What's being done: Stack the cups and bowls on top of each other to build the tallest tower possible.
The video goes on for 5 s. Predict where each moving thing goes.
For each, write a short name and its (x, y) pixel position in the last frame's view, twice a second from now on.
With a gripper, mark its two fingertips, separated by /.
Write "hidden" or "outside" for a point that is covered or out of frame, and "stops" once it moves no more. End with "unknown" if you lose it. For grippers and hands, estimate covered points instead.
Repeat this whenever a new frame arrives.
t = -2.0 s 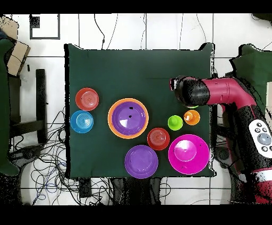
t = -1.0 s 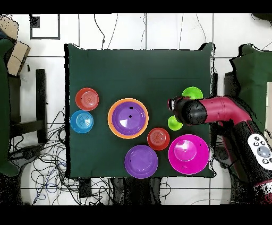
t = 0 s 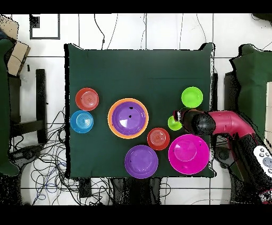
small green bowl: (192, 97) (192, 97) (192, 97) (192, 97) (192, 97) (192, 97) (191, 98) (190, 98) (193, 96) (198, 93) (197, 87)
gripper: (178, 112)/(186, 111) (169, 106)/(176, 105) (164, 101)/(172, 99) (170, 98)/(178, 96) (174, 96)/(182, 95) (175, 98)/(183, 97) (175, 100)/(182, 99) (177, 100)/(184, 99) (182, 98)/(188, 96) (191, 93)/(191, 93) (189, 89)/(189, 89)

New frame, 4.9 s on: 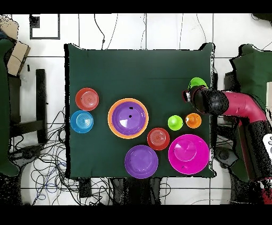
small green bowl: (198, 88) (192, 82) (172, 75) (154, 78) (155, 90) (155, 99) (144, 103) (137, 102) (141, 103) (144, 103) (140, 100)
gripper: (190, 90)/(190, 90) (184, 85)/(184, 85) (164, 79)/(164, 79) (145, 81)/(145, 81) (148, 94)/(148, 94) (148, 102)/(148, 102) (139, 106)/(139, 106) (130, 105)/(130, 105) (133, 106)/(133, 106) (137, 106)/(137, 106) (132, 102)/(132, 102)

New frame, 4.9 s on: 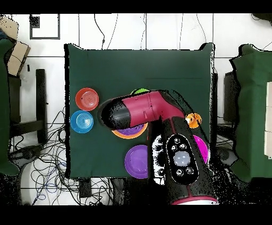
small green bowl: (140, 100) hidden (127, 115) (128, 113) stops
gripper: (133, 103)/(133, 103) (123, 100)/(126, 99) (126, 101)/(135, 99) (131, 100)/(140, 99) (131, 100)/(140, 99) (146, 94)/(156, 94) (164, 93)/(173, 94) (156, 103)/(165, 103) (162, 111)/(171, 112) (178, 130)/(187, 131) (174, 138)/(183, 139)

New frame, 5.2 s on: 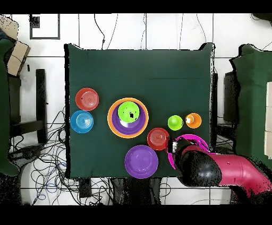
gripper: (173, 138)/(182, 138) (170, 138)/(179, 138) (170, 141)/(178, 141) (166, 140)/(174, 139) (156, 134)/(165, 132) (156, 127)/(164, 125) (174, 123)/(183, 122) (178, 122)/(187, 121) (172, 124)/(181, 122) (171, 127)/(180, 125) (170, 129)/(179, 127)

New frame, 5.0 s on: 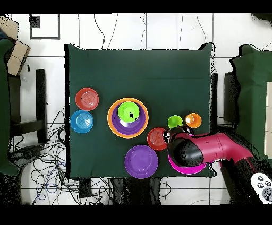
gripper: (170, 129)/(179, 127) (171, 129)/(179, 127) (169, 130)/(177, 127) (168, 131)/(176, 129) (167, 132)/(175, 130) (168, 134)/(176, 132) (169, 134)/(177, 132) (180, 135)/(189, 134) (179, 139)/(187, 138) (177, 148)/(185, 150) (189, 156)/(196, 160)

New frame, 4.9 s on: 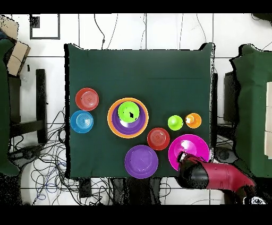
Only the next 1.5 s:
gripper: (185, 154)/(193, 157) (188, 154)/(196, 159) (185, 138)/(193, 143) (180, 135)/(187, 140)

